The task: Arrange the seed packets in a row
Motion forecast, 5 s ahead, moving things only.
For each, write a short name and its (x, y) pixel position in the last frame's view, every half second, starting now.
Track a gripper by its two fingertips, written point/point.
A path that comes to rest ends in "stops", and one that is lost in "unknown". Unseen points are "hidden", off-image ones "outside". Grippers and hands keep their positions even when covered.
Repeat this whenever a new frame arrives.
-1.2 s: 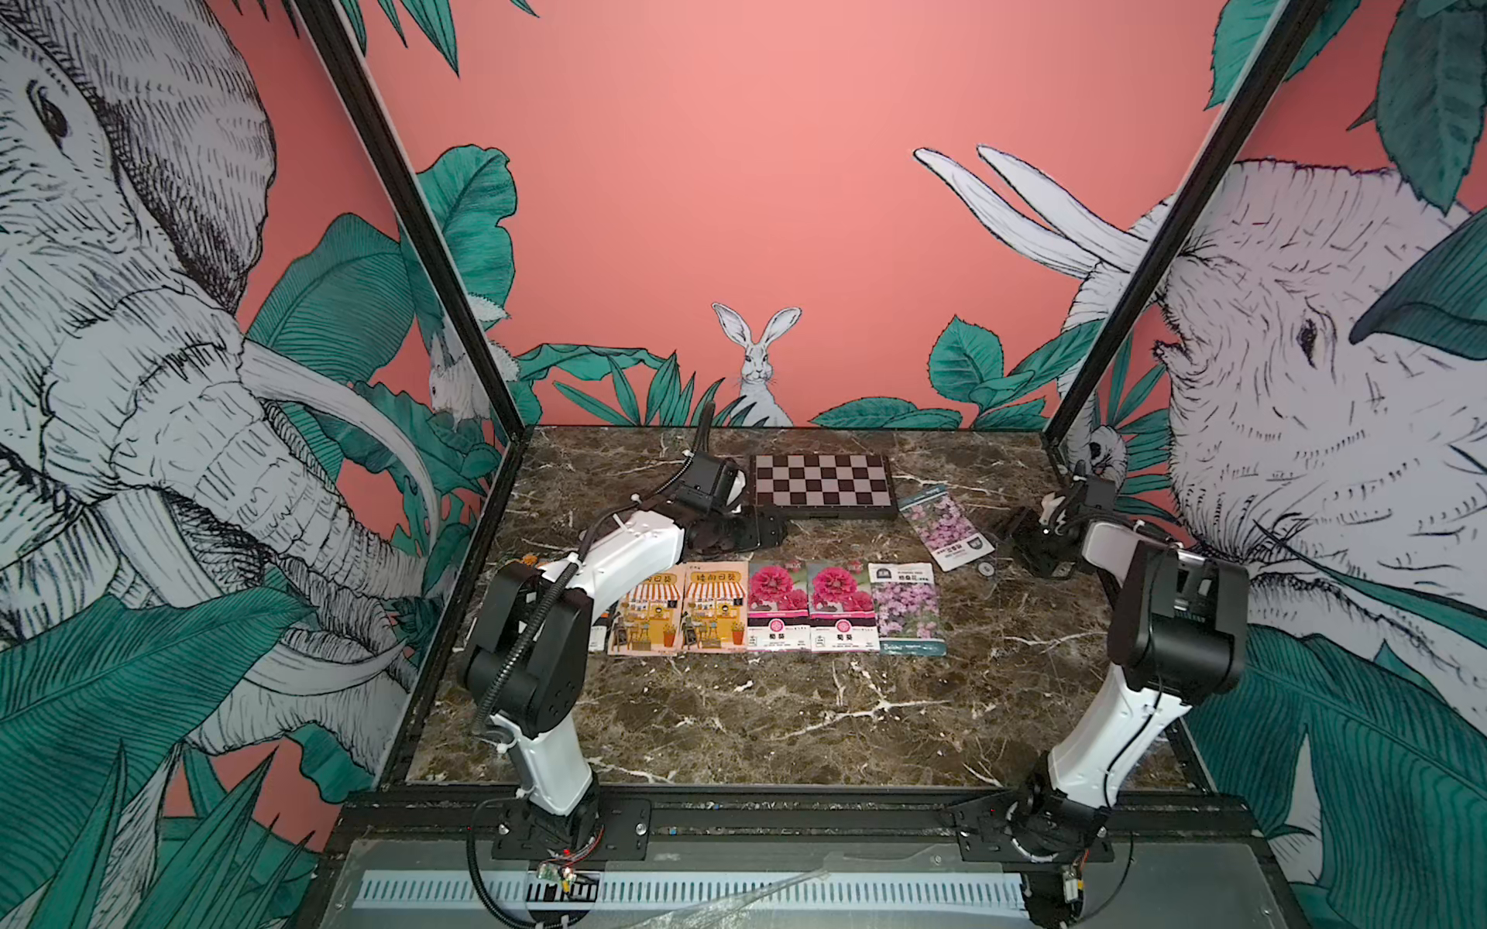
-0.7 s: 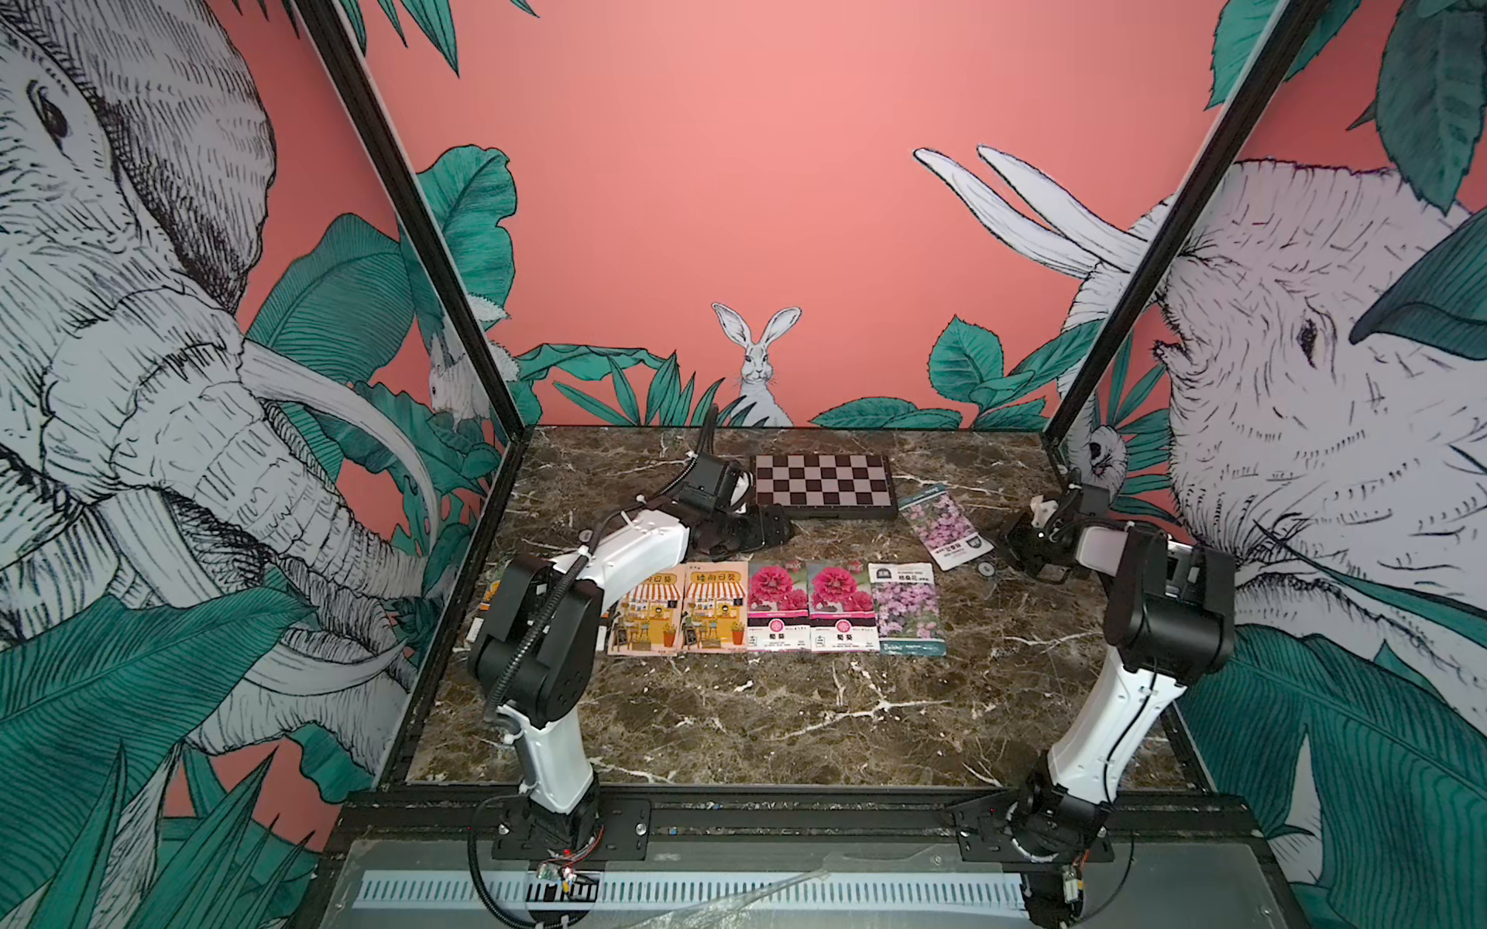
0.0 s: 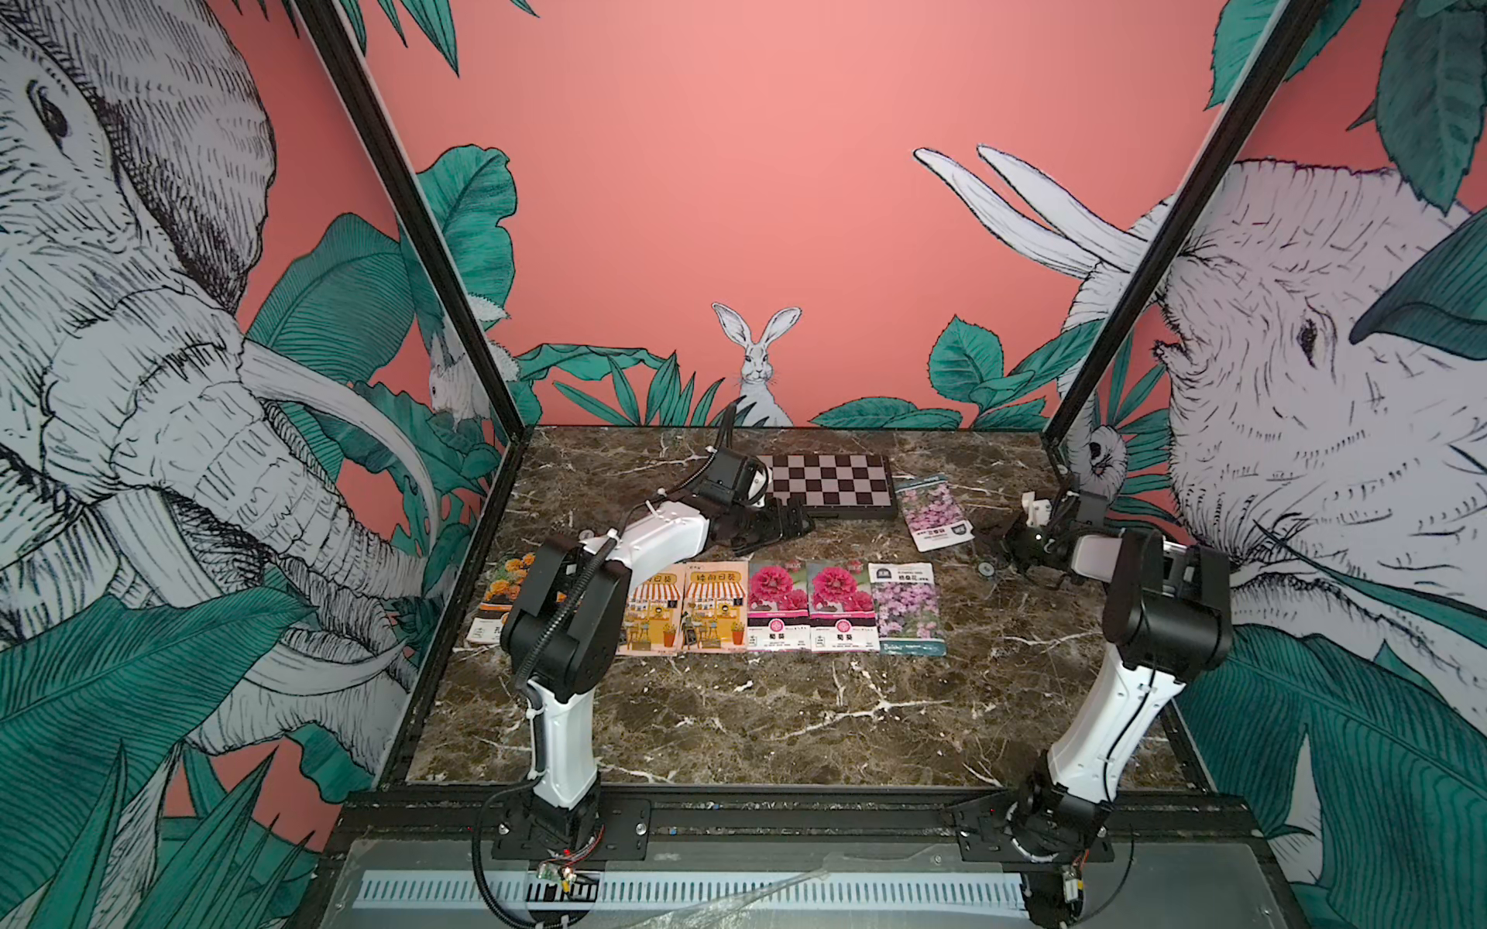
purple flower seed packet: (932, 513) (948, 506) (953, 508) (940, 504) (926, 498) (885, 489) (822, 483) (790, 490) (783, 502) (781, 508) (805, 504)
robot's left gripper: (772, 540)/(813, 525) (797, 524)/(839, 514) (868, 509)/(909, 532) (906, 498)/(937, 525) (915, 498)/(920, 503) (884, 491)/(885, 491) (809, 473)/(811, 473) (775, 485)/(776, 485) (772, 499)/(772, 498) (770, 505)/(770, 504) (749, 507)/(765, 481)
robot's right gripper: (974, 530)/(974, 530) (985, 510)/(985, 510) (982, 496)/(982, 496) (959, 483)/(959, 483) (937, 482)/(937, 482) (950, 478)/(968, 498) (894, 527)/(937, 524) (821, 547)/(851, 517) (789, 545)/(804, 525) (784, 531)/(790, 522) (806, 527)/(807, 526)

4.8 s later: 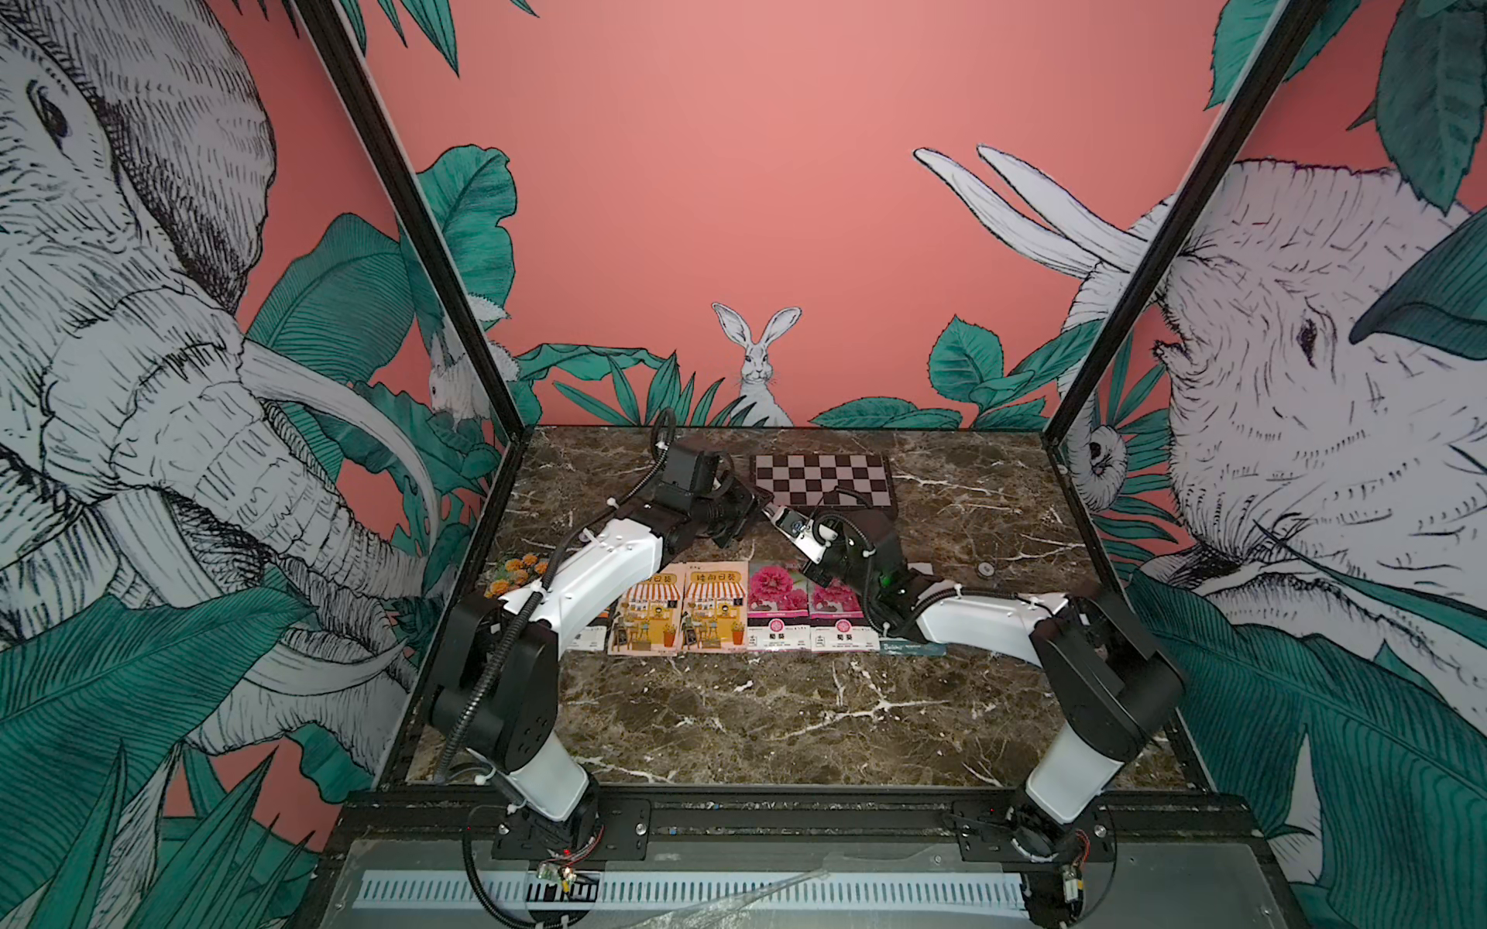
purple flower seed packet: (776, 511) (864, 490) (941, 555) (964, 595) (957, 588) (958, 591) (968, 602) stops
robot's left gripper: (762, 511)/(771, 495) (711, 509)/(736, 479) (658, 541)/(700, 522) (628, 535)/(677, 527) (626, 536)/(676, 528) (625, 536)/(676, 528) (605, 536)/(659, 527) (535, 534)/(597, 518) (506, 579)/(566, 560) (554, 568)/(611, 564) (573, 563)/(628, 563)
robot's right gripper: (790, 528)/(791, 527) (870, 520)/(871, 519) (946, 570)/(947, 570) (965, 596)/(966, 596) (959, 585)/(963, 585) (963, 592)/(974, 594) (992, 548)/(1040, 552) (1012, 537)/(1074, 551) (998, 575)/(1056, 591) (979, 564)/(1034, 574) (968, 558)/(1022, 565)

